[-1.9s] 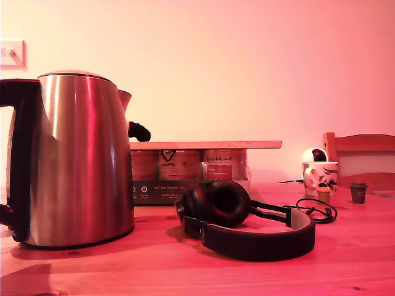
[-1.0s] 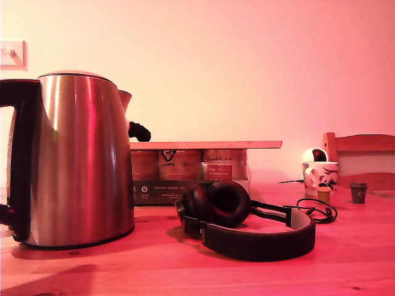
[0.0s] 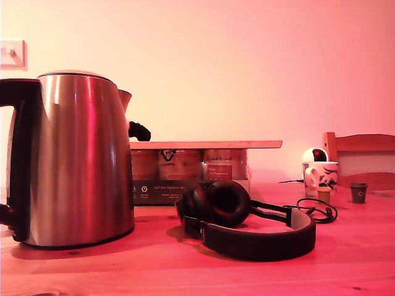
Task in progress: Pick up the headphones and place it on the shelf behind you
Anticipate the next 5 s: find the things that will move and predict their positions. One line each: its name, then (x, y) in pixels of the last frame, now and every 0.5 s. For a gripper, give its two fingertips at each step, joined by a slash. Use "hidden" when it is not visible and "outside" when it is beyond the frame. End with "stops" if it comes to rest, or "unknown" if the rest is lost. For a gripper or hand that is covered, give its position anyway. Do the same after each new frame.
black headphones: (243, 221) (243, 221) (243, 221) (243, 221) (243, 221) (243, 221) (243, 221) (243, 221) (255, 220) (271, 204) (251, 140)
black robot gripper: outside (386, 18)/(391, 30) (352, 58)/(360, 67) (301, 98)/(311, 107) (278, 151)/(290, 165) (275, 201)/(286, 217) (271, 224)/(281, 245) (270, 236)/(281, 259) (274, 247)/(282, 262) (276, 223)/(281, 229) (247, 132)/(252, 136)

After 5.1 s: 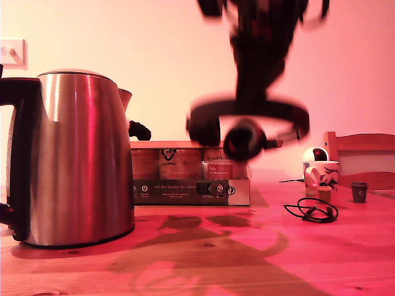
black headphones: (246, 126) (227, 75) (225, 66) (223, 57) (205, 92) (210, 83) (240, 120) (235, 127) (230, 128) (228, 128) (226, 131)
black robot gripper: (240, 111)/(245, 115) (213, 58)/(215, 61) (210, 57)/(212, 59) (206, 55)/(208, 58) (185, 92)/(187, 94) (188, 84)/(190, 86) (216, 115)/(218, 118) (207, 114)/(212, 119) (204, 98)/(212, 101) (196, 57)/(198, 59) (196, 47)/(198, 49)

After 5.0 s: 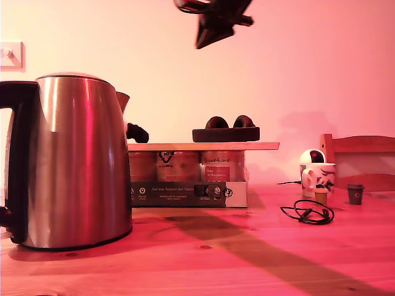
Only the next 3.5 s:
black robot gripper: (196, 47)/(198, 49) (200, 49)/(202, 51) (200, 82)/(202, 84) (183, 43)/(185, 45) (238, 55)/(240, 58) (296, 52)/(298, 55) (337, 30)/(339, 33) outside

